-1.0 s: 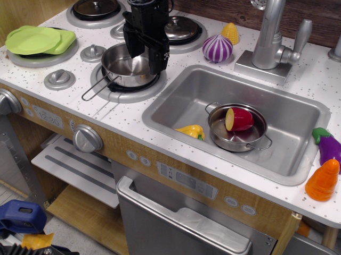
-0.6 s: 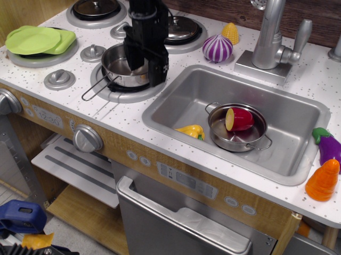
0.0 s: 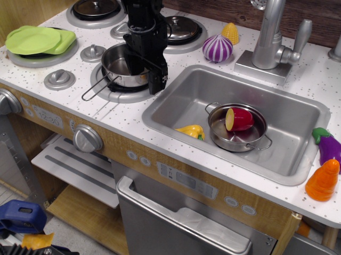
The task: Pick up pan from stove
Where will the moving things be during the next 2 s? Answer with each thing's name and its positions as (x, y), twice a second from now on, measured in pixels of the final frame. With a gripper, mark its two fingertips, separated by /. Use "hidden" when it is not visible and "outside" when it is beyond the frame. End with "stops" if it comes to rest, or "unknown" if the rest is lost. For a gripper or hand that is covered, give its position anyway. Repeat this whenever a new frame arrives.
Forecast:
small steel pan with wire handle: (128, 66) (127, 66) (123, 57) (125, 34) (124, 29)
black robot gripper: (135, 76)/(156, 94) (138, 81)/(146, 91) (134, 74)/(139, 82) (137, 53)/(142, 61) (136, 46)/(141, 53)

